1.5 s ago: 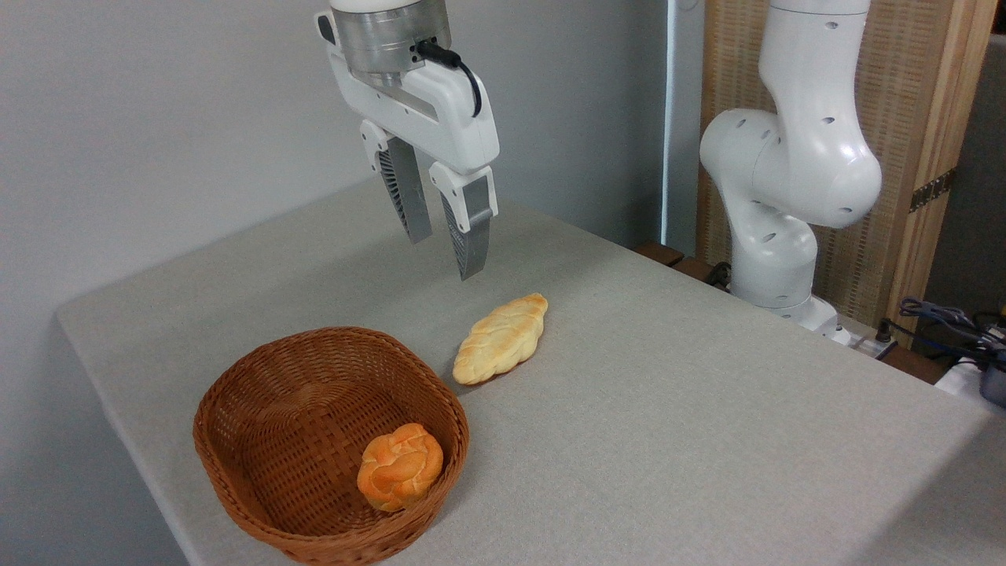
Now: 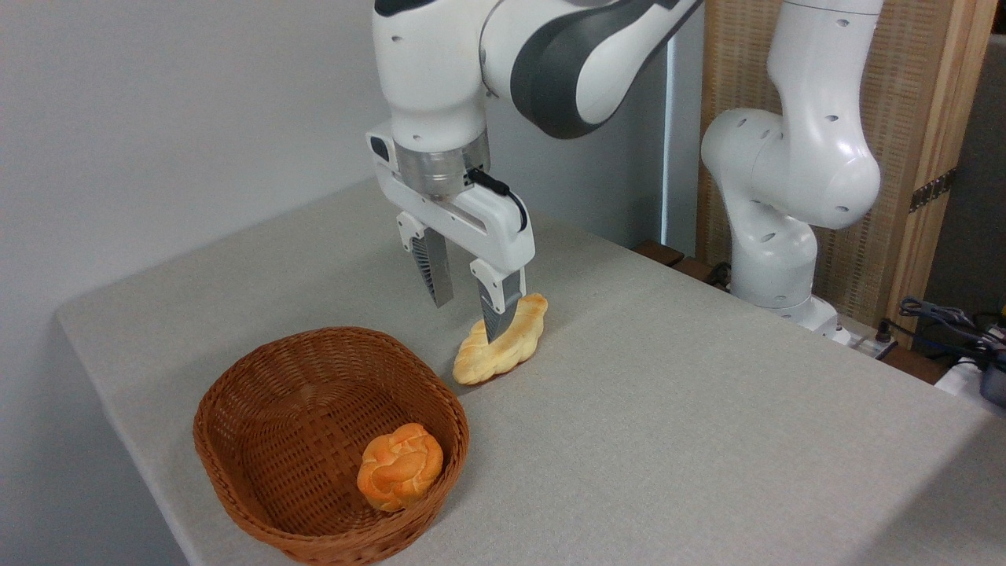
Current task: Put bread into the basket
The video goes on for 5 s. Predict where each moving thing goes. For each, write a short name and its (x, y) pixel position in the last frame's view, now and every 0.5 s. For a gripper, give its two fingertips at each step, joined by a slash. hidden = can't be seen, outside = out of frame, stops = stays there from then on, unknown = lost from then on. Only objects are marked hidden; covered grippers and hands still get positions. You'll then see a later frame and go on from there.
pale yellow croissant: (501, 340) (501, 340) (500, 340) (501, 340) (501, 340) (498, 336) (482, 317) (398, 274) (311, 311) (316, 363) (312, 399)
robot gripper: (443, 303)/(497, 338) (457, 319)/(511, 352) (462, 333)/(511, 366) (468, 343)/(514, 374) (470, 343)/(512, 371) (472, 338)/(501, 363) (458, 318)/(483, 338) (376, 267)/(396, 291) (291, 303)/(316, 329) (284, 347)/(327, 392) (272, 352)/(317, 398)

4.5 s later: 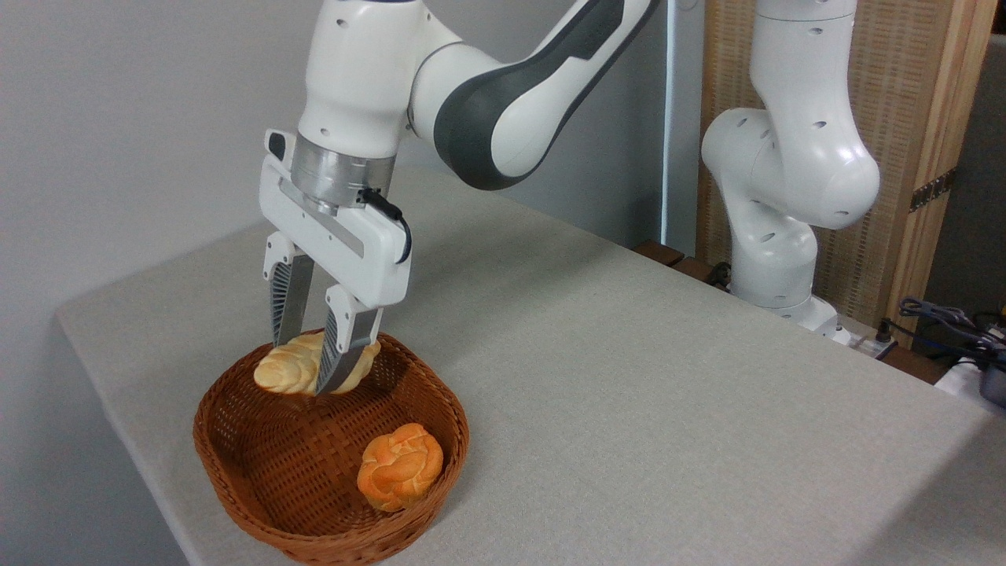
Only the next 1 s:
pale yellow croissant: (316, 363) (312, 399) (308, 435)
robot gripper: (284, 347)/(327, 392) (272, 352)/(317, 398) (259, 357)/(307, 404)

